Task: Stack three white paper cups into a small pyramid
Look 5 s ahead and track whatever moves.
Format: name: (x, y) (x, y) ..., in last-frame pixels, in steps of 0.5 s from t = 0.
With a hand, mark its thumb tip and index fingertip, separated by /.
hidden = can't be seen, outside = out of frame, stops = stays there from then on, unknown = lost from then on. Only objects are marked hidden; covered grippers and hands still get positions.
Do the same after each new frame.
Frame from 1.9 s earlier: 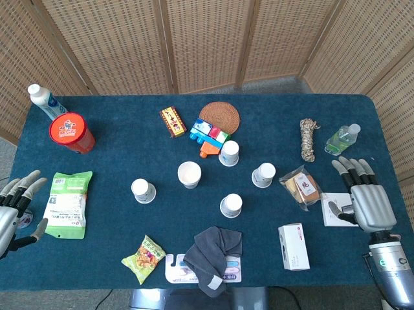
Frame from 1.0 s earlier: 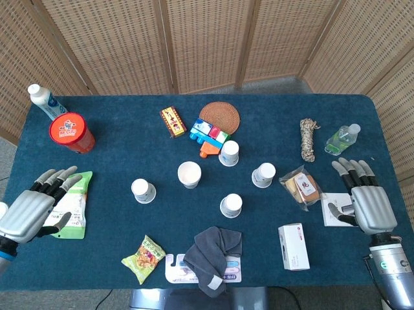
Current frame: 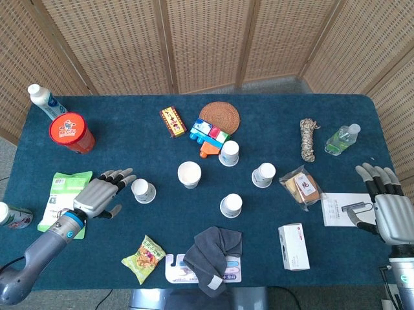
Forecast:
white paper cup: (144, 191) (144, 191) (144, 191) (144, 192) (148, 195) (161, 202) (182, 207) (197, 206) (206, 206) (210, 205) (211, 206)
left robot hand: (120, 206)/(135, 177) (138, 202)/(153, 174) (141, 200)/(154, 174) (140, 199)/(150, 183) (143, 202)/(154, 186) (155, 209)/(168, 193) (175, 214)/(189, 199) (191, 213)/(205, 200) (201, 213)/(215, 200) (206, 212)/(220, 200) (206, 213)/(218, 198)
right robot hand: (349, 209)/(357, 168) (353, 209)/(362, 166) (355, 208)/(365, 166) (353, 207)/(363, 165) (353, 207)/(363, 165) (350, 208)/(359, 166) (353, 211)/(362, 169) (354, 212)/(364, 169) (357, 212)/(367, 169) (358, 212)/(368, 169) (359, 212)/(370, 169)

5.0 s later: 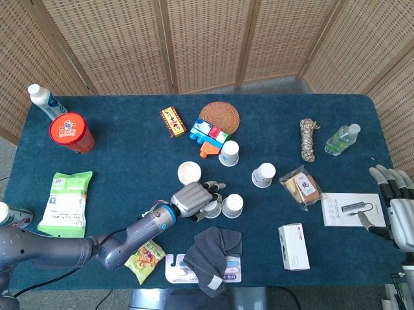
left robot hand: (206, 213)/(218, 198) (206, 213)/(218, 197) (204, 213)/(223, 196) (204, 211)/(225, 188) (199, 209)/(222, 184) (169, 201)/(190, 171) (119, 204)/(133, 168) (86, 207)/(94, 169) (83, 207)/(91, 168) (81, 206)/(88, 168) (77, 206)/(84, 167)
right robot hand: (359, 212)/(370, 169) (359, 213)/(370, 170) (358, 214)/(369, 170) (358, 214)/(369, 170) (358, 213)/(367, 169) (351, 209)/(356, 166) (323, 206)/(322, 166) (295, 203)/(288, 167) (278, 197)/(265, 166) (268, 194)/(253, 164) (265, 189)/(251, 161)

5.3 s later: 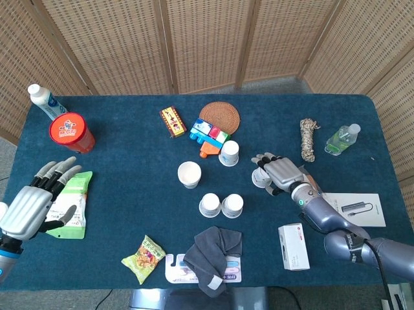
white paper cup: (263, 175) (264, 176) (266, 178) (266, 181) (263, 182) (260, 183) (253, 187) (243, 191) (234, 196) (227, 199) (224, 201)
left robot hand: (75, 206)/(81, 167) (69, 207)/(74, 167) (68, 206)/(72, 167) (70, 206)/(74, 167) (71, 208)/(76, 169) (71, 212)/(76, 173) (71, 212)/(76, 174) (70, 212)/(75, 174) (70, 212)/(75, 174) (68, 212)/(73, 174) (67, 212)/(71, 174)
right robot hand: (267, 187)/(252, 160) (267, 186)/(254, 165) (268, 186)/(257, 171) (267, 187)/(257, 174) (264, 187)/(255, 174) (262, 189)/(252, 175) (255, 193)/(244, 180) (246, 198)/(234, 185) (237, 203)/(224, 191) (229, 207)/(216, 194) (224, 208)/(211, 195)

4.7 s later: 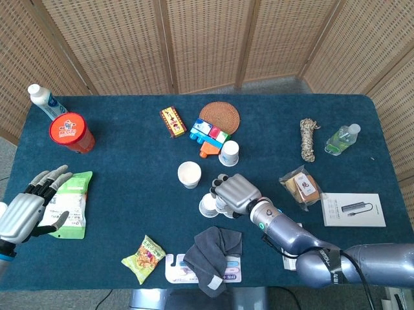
left robot hand: (68, 212)/(72, 174) (66, 212)/(71, 174) (67, 212)/(71, 174) (67, 211)/(71, 174) (66, 212)/(71, 174) (64, 211)/(68, 173) (57, 209)/(60, 170) (49, 207)/(49, 167) (38, 206)/(35, 166) (23, 211)/(15, 172) (12, 215)/(3, 176)
right robot hand: (226, 207)/(213, 195) (223, 208)/(210, 195) (224, 208)/(209, 192) (228, 209)/(209, 188) (232, 207)/(211, 183) (244, 202)/(223, 176) (264, 189)/(246, 161) (292, 179)/(279, 147) (328, 175)/(323, 140) (361, 184)/(366, 147) (378, 195)/(387, 158)

